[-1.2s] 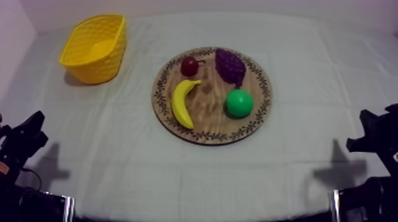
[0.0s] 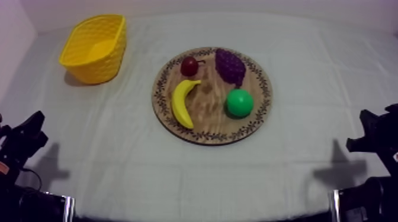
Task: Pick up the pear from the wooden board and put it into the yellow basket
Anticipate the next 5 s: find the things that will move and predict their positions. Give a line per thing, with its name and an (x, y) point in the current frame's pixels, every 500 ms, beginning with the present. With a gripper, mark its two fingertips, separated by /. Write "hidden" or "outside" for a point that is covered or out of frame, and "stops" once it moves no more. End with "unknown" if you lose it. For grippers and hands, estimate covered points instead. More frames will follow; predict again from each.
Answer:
robot's left gripper: (42, 116)/(42, 116) (42, 120)/(42, 120) (30, 83)/(30, 83) (81, 6)/(81, 6) (201, 37)/(201, 37) (223, 87)/(225, 87) (193, 78)/(242, 88) (200, 79)/(245, 93) (221, 90)/(261, 104) (215, 92)/(252, 98) (213, 110)/(241, 113)

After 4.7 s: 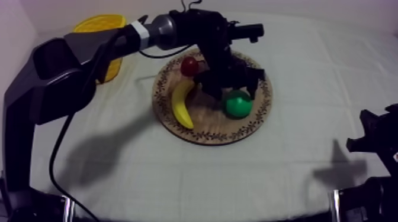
round green toy fruit: (238, 104) (236, 104) (200, 4) (137, 11) (87, 25) (94, 47) (98, 50) stops
robot's left gripper: (214, 96)/(247, 100) (216, 104)/(243, 108) (182, 16)/(213, 12) outside (80, 36)/(100, 30) (88, 55)/(109, 49) (88, 50)/(99, 47) (60, 43)/(61, 43) (31, 79)/(31, 79) (36, 120)/(36, 120) (45, 120)/(45, 120)

